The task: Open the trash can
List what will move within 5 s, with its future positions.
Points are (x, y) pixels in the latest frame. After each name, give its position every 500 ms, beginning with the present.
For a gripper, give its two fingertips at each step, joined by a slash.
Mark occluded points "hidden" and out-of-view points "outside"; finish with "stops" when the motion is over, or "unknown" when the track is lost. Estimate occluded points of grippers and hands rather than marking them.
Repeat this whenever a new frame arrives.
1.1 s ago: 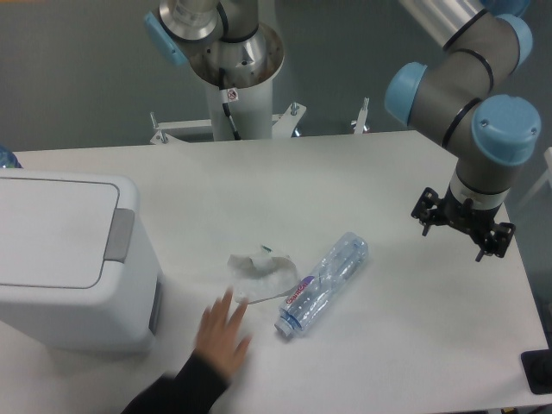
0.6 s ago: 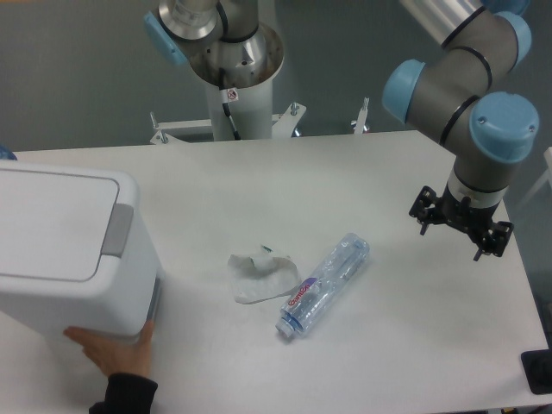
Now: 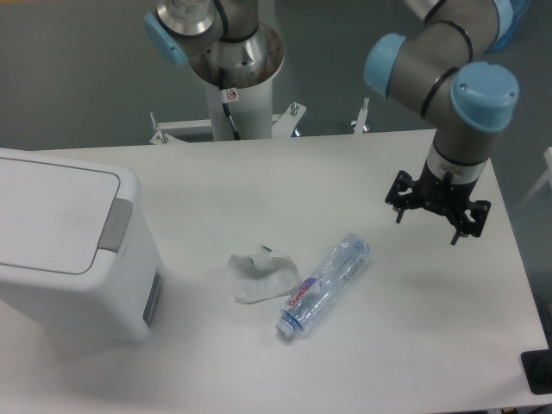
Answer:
gripper: (453, 240)/(403, 219) (423, 235)/(367, 226) (315, 225)/(255, 215) (219, 233)/(156, 214) (183, 242)/(122, 219) (182, 258)/(121, 235) (182, 251)/(122, 228) (180, 253)/(120, 230) (180, 253)/(120, 230) (184, 251)/(123, 228) (203, 253)/(139, 232)

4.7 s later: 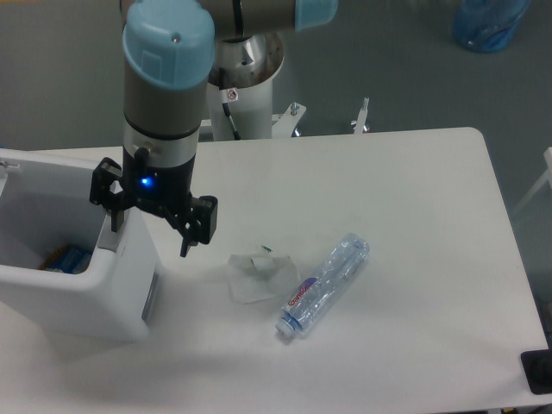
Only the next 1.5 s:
gripper: (181, 250)/(119, 226) (233, 269)/(169, 250) (344, 275)/(285, 259) (401, 276)/(348, 252)

